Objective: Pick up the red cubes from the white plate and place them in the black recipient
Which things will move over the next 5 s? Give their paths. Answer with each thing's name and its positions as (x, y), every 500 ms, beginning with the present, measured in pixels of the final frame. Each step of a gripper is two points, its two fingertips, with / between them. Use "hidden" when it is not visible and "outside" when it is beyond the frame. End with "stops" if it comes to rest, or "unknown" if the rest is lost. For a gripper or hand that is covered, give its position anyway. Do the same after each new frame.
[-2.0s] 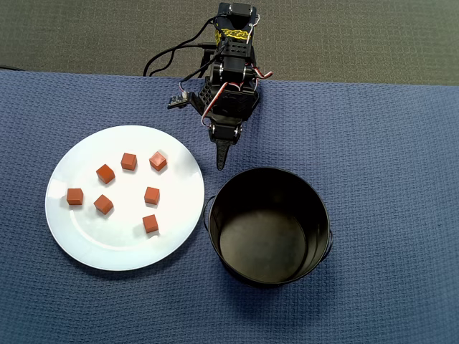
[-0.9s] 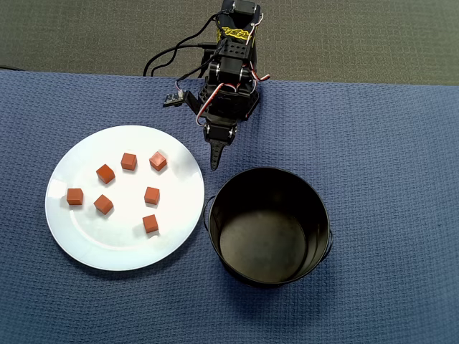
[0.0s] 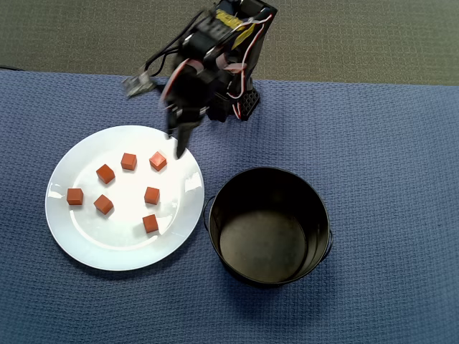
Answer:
red cube: (158, 161) (158, 161) (158, 161) (158, 163) (158, 164) (184, 150) (273, 224) (289, 242) stops
gripper: (168, 143)/(173, 153) (128, 148)/(140, 161) (143, 162)/(155, 174) (154, 166)/(165, 177) (156, 165)/(158, 167) (181, 151)/(182, 153) (271, 191)/(282, 202) (179, 148)/(188, 155) (138, 156)/(139, 170) (147, 150)/(143, 167) (140, 152)/(137, 169)

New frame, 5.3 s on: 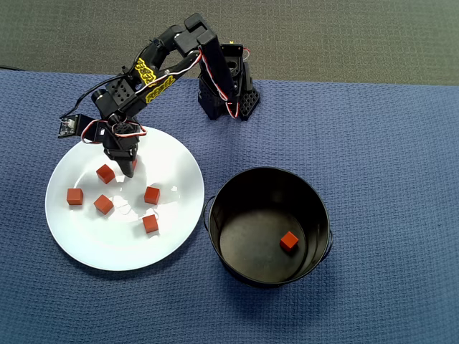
red cube: (129, 161) (125, 158) (172, 163) (284, 224) (292, 230) stops
red cube: (152, 196) (152, 196) (152, 196) (152, 196) (152, 196) (152, 196) (152, 196) (152, 196) (194, 200) (235, 203) (259, 222)
gripper: (136, 155)/(134, 169) (129, 156)/(128, 158) (174, 161)/(174, 163) (255, 169)/(270, 186) (147, 163)/(146, 172) (145, 176)/(144, 188) (147, 185)/(146, 200) (157, 185)/(157, 197) (147, 185)/(147, 187) (192, 179)/(192, 181) (237, 182)/(249, 200)

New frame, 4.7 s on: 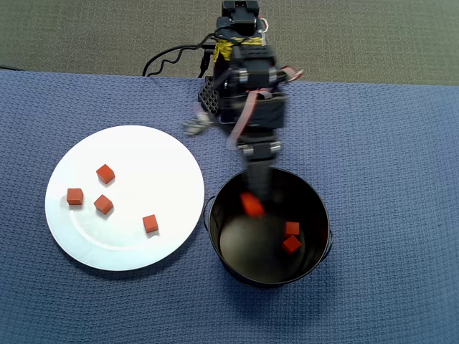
red cube: (291, 245) (295, 244) (300, 244) (301, 244) (301, 244) (301, 244) (301, 244) (301, 244) (301, 244) (300, 241) (299, 240)
red cube: (252, 205) (263, 233) (274, 261) (279, 272) stops
red cube: (105, 173) (105, 173) (105, 173) (105, 173) (105, 173) (105, 174) (108, 176) (104, 171) (194, 197) (277, 249) (293, 260)
gripper: (248, 189)/(251, 194) (179, 176)/(181, 194) (104, 165)/(111, 182) (71, 160)/(84, 176) (82, 168)/(93, 183) (96, 177)/(107, 191) (101, 179)/(107, 186) (99, 177)/(100, 179) (179, 196)/(179, 198) (240, 204)/(254, 216) (133, 204)/(148, 219)

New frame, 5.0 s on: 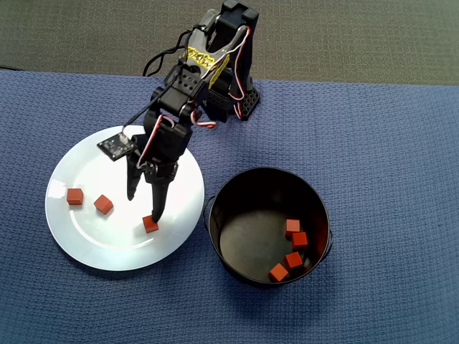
red cube: (299, 240) (299, 240) (299, 240) (299, 240) (299, 240) (299, 240) (299, 240) (299, 240) (299, 242) (300, 248) (300, 249)
red cube: (293, 228) (293, 228) (293, 228) (293, 228) (293, 228) (293, 228) (293, 228) (293, 228) (290, 225) (285, 217) (284, 215)
red cube: (151, 224) (151, 224) (151, 224) (151, 223) (151, 222) (148, 215) (136, 194) (227, 204) (295, 229) (291, 227) (290, 227)
gripper: (133, 204)/(148, 219) (130, 218)/(146, 231) (126, 222)/(140, 235) (130, 223)/(143, 236) (139, 225)/(152, 236) (141, 222)/(144, 225) (130, 204)/(132, 206) (216, 208)/(217, 209) (226, 208)/(244, 225) (108, 208)/(128, 227) (98, 211)/(118, 228)

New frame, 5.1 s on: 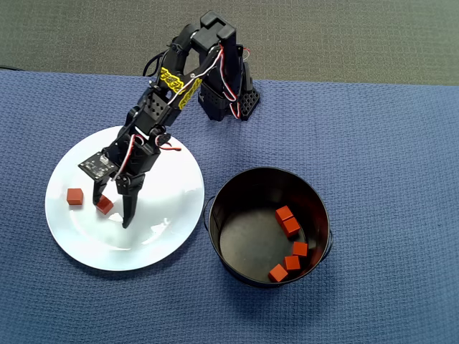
red cube: (103, 204) (103, 204) (103, 204) (110, 201) (128, 192) (230, 197) (284, 224) (296, 237) stops
gripper: (96, 209)/(115, 226) (85, 205)/(104, 223) (89, 208)/(104, 222) (94, 207)/(96, 208) (94, 202)/(96, 203) (226, 205)/(227, 206) (214, 205)/(238, 221) (89, 192)/(113, 215) (66, 189)/(88, 212) (60, 192)/(82, 215) (59, 196)/(74, 213)

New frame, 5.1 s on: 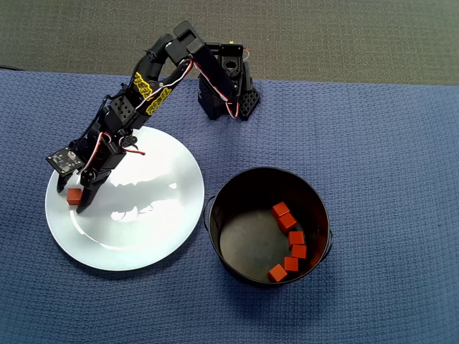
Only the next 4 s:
red cube: (75, 196) (74, 192) (77, 192) (94, 185) (112, 177) (176, 207) (241, 238) (267, 250) (267, 250)
gripper: (59, 197)/(70, 209) (63, 194)/(69, 201) (69, 194)/(74, 199) (67, 194)/(69, 196) (106, 184)/(107, 186) (249, 182)/(250, 183) (224, 171)/(231, 176) (214, 153)/(214, 157) (222, 158)/(222, 162)

